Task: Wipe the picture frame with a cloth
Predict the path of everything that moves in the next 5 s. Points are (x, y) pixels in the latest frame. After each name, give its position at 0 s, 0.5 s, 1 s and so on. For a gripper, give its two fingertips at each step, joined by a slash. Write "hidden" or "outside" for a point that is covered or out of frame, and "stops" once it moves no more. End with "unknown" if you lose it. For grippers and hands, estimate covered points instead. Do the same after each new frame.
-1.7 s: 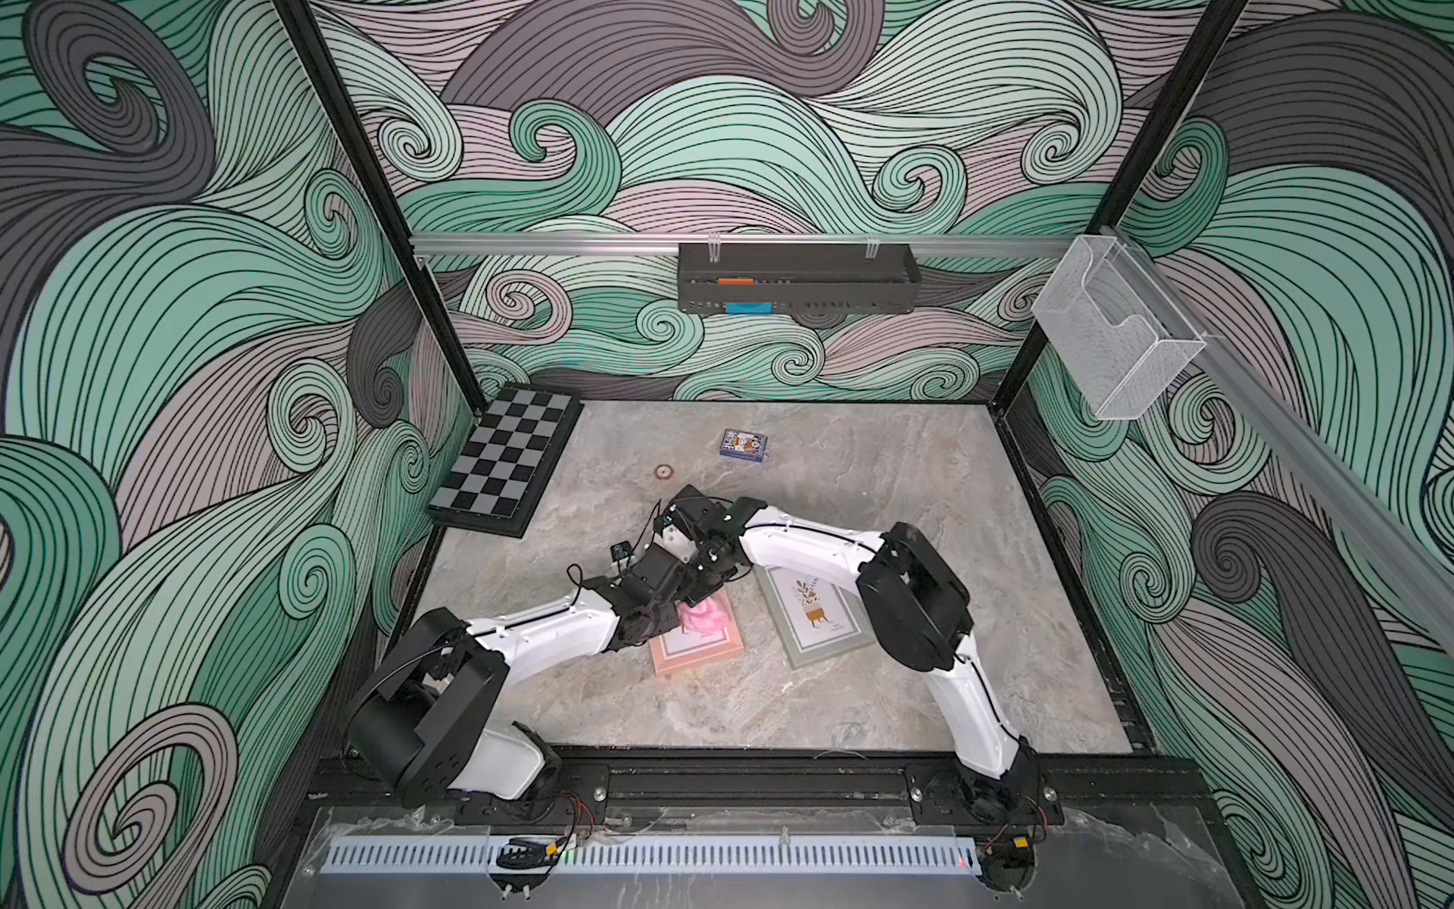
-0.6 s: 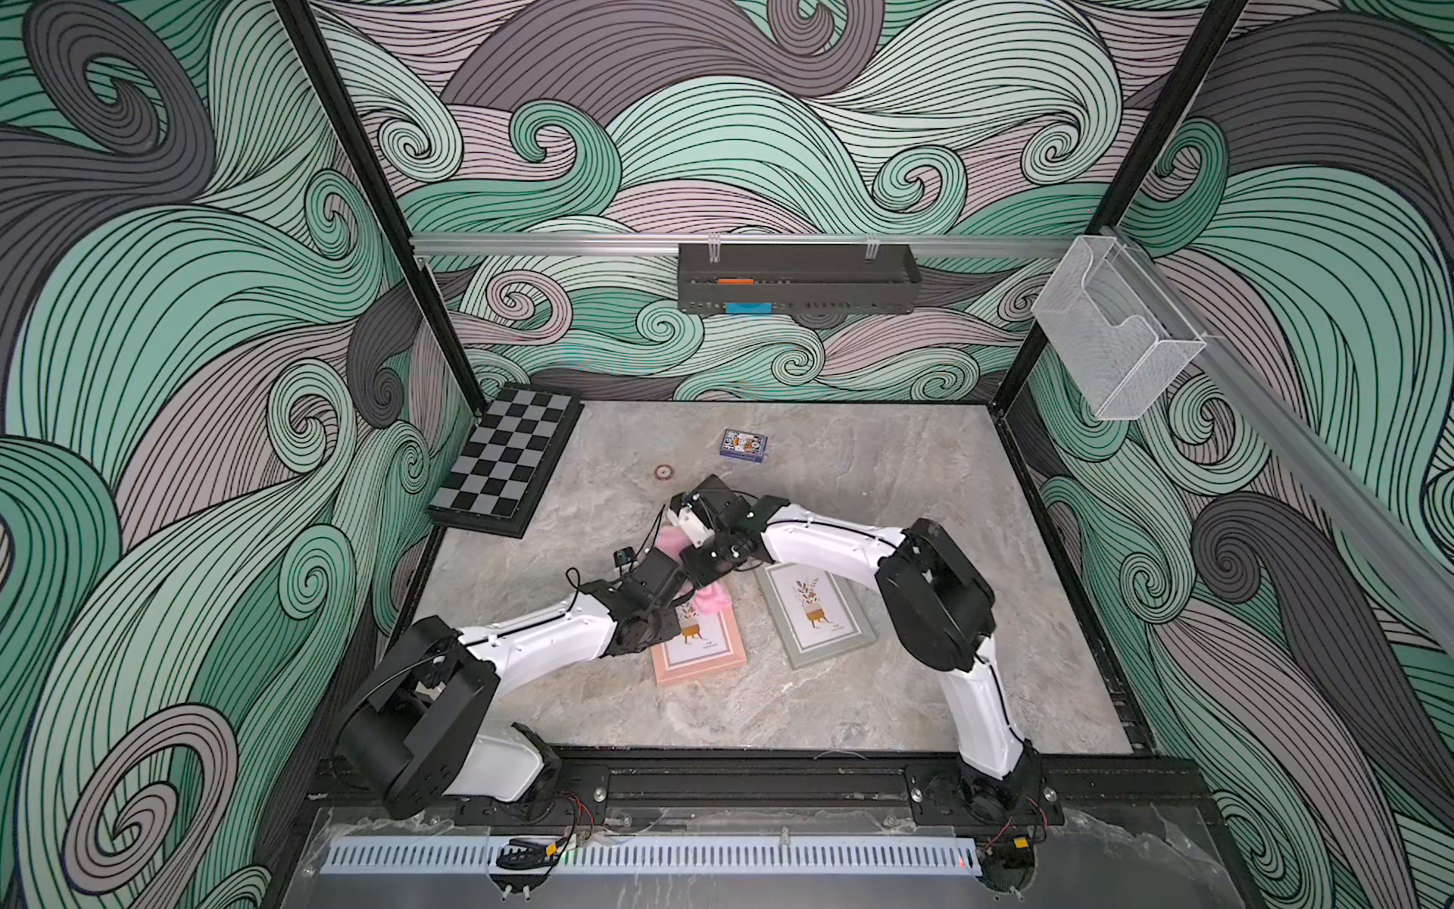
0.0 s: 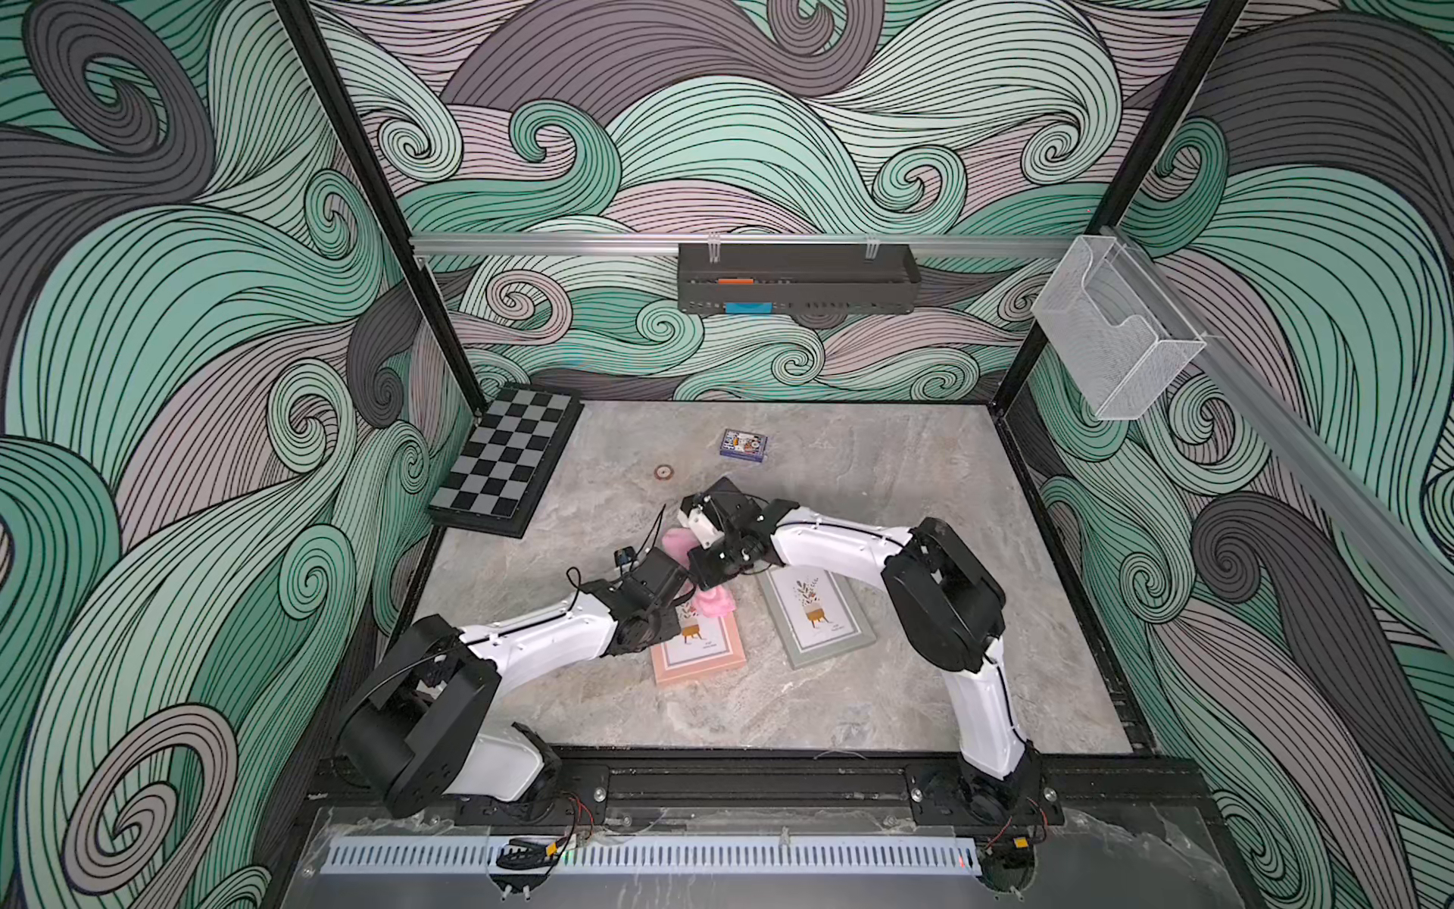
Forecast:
pink cloth: (700, 582) (700, 650) (712, 681) (728, 664) (700, 673) (759, 633) (744, 629) (715, 608) (704, 612) (691, 615) (660, 614)
robot's left gripper: (646, 627)/(661, 622) (646, 611)/(660, 606) (636, 611)/(650, 604) (635, 609)/(649, 603) (639, 617)/(653, 612) (637, 616)/(656, 609) (636, 583)/(688, 564) (670, 615)/(709, 603) (678, 599)/(706, 581) (682, 585)/(684, 583) (624, 559)/(629, 557)
robot's right gripper: (691, 579)/(694, 577) (732, 657)/(736, 655) (687, 696)/(691, 695) (752, 639)/(755, 638) (692, 670)/(695, 668) (763, 631)/(766, 630) (744, 629)/(747, 629) (701, 608)/(703, 608) (687, 613)/(688, 613) (685, 616)/(686, 616) (699, 592)/(714, 587)

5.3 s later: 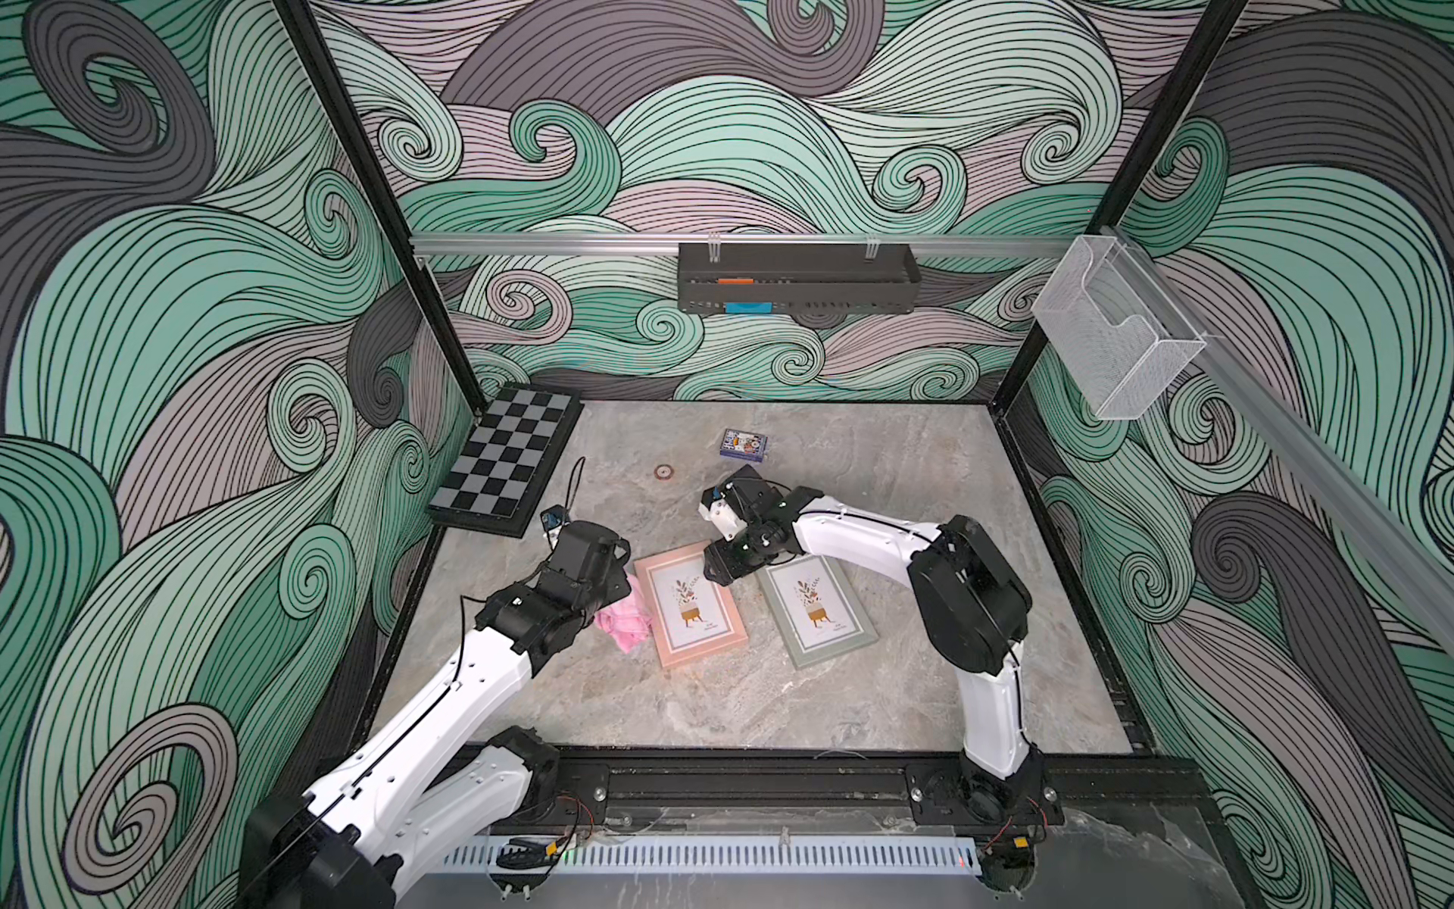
pink cloth: (620, 614) (627, 602) (659, 565) (673, 555) (653, 586) (676, 554) (651, 580) (658, 611) (689, 638) (684, 631) (692, 667)
robot's left gripper: (602, 572)/(608, 569) (608, 556)/(613, 554) (675, 495)/(679, 493) (639, 535)/(644, 532) (619, 560)/(624, 557) (673, 529)/(677, 526) (617, 554)/(622, 551) (620, 603)/(624, 599) (654, 628)/(659, 625) (661, 598)/(665, 595) (656, 631)/(661, 629)

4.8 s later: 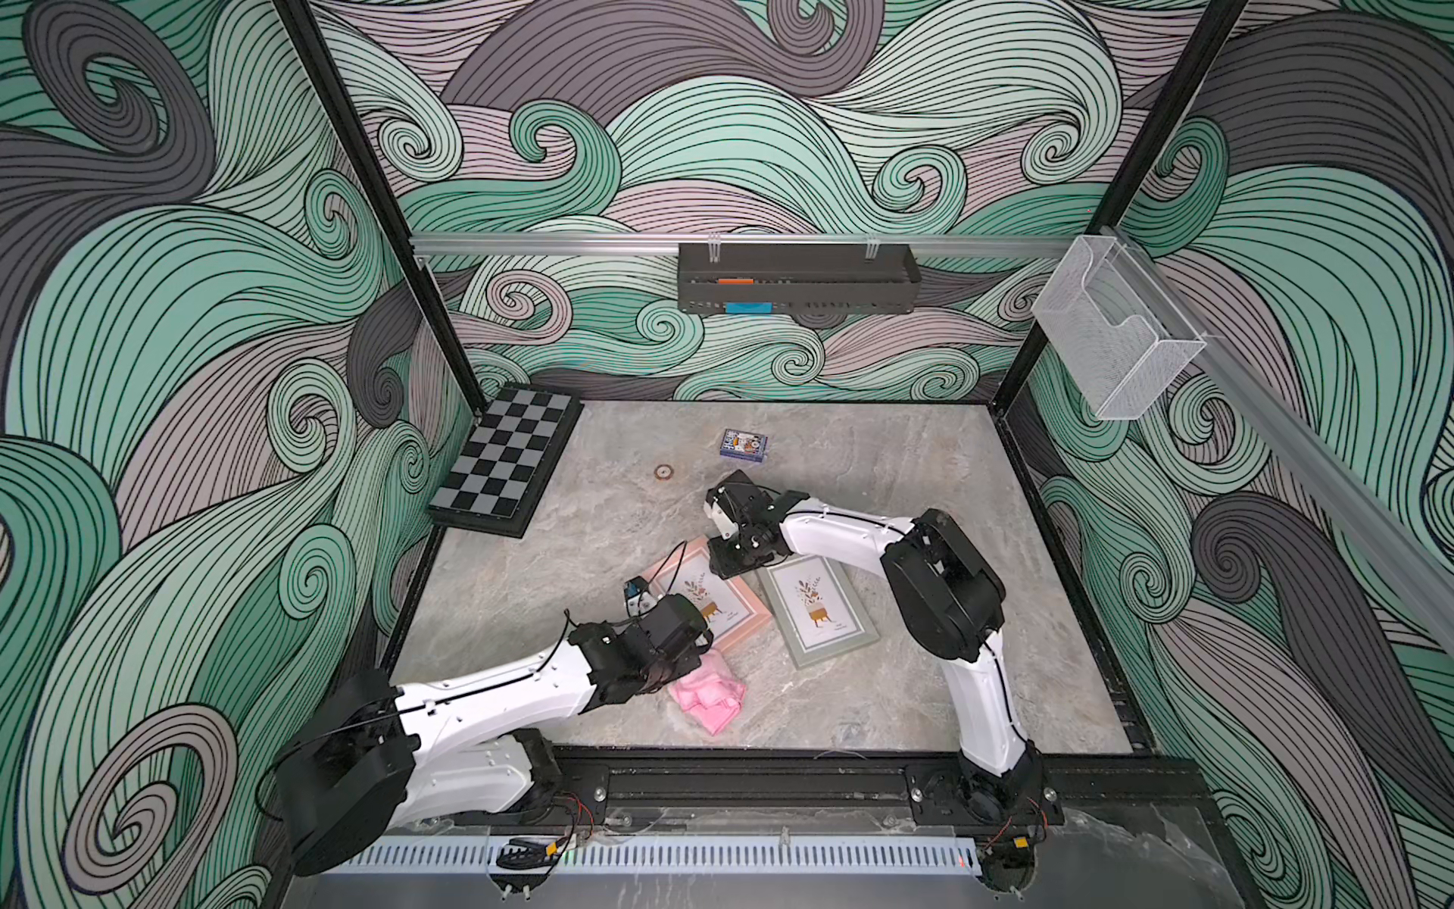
pink cloth: (706, 693) (664, 616) (670, 605) (674, 628) (693, 616) (701, 621) (706, 617) (692, 599) (701, 648) (665, 610) (663, 610)
robot's left gripper: (679, 652)/(684, 650) (624, 583)/(628, 580) (640, 570)/(645, 567) (652, 600)/(657, 598) (683, 554)/(688, 552) (682, 610)/(687, 608) (690, 554)/(695, 553) (684, 586)/(689, 585) (678, 590)/(683, 588) (639, 586)/(644, 584) (621, 576)/(625, 574)

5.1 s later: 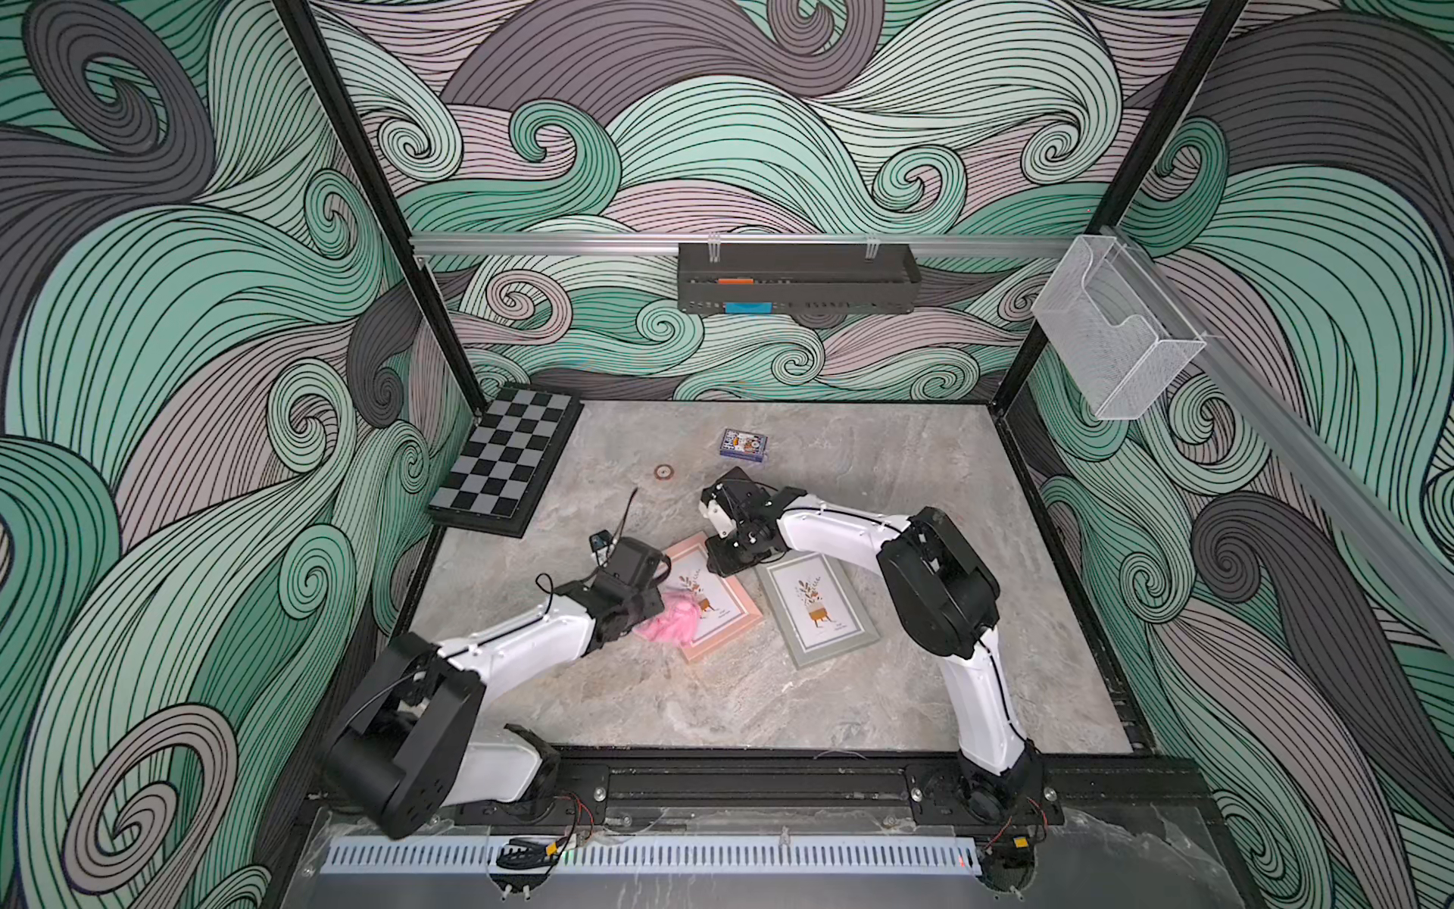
pink cloth: (668, 618) (724, 658) (770, 651) (761, 651) (701, 654) (641, 656) (613, 648) (609, 639) (604, 635) stops
robot's left gripper: (638, 600)/(643, 598) (695, 647)/(701, 647) (751, 623)/(756, 623) (759, 612)/(764, 612) (694, 619)/(700, 617) (598, 618)/(603, 615) (550, 627)/(588, 599) (552, 602)/(603, 567) (531, 569)/(587, 535) (491, 590)/(544, 553) (496, 549)/(550, 526)
robot's right gripper: (714, 573)/(725, 569) (715, 571)/(726, 566) (723, 558)/(734, 554) (722, 565)/(734, 562) (722, 565)/(734, 562) (722, 565)/(733, 562) (725, 574)/(738, 571) (722, 594)/(772, 583) (764, 527)/(817, 504) (903, 545)/(959, 543) (896, 519)/(952, 518)

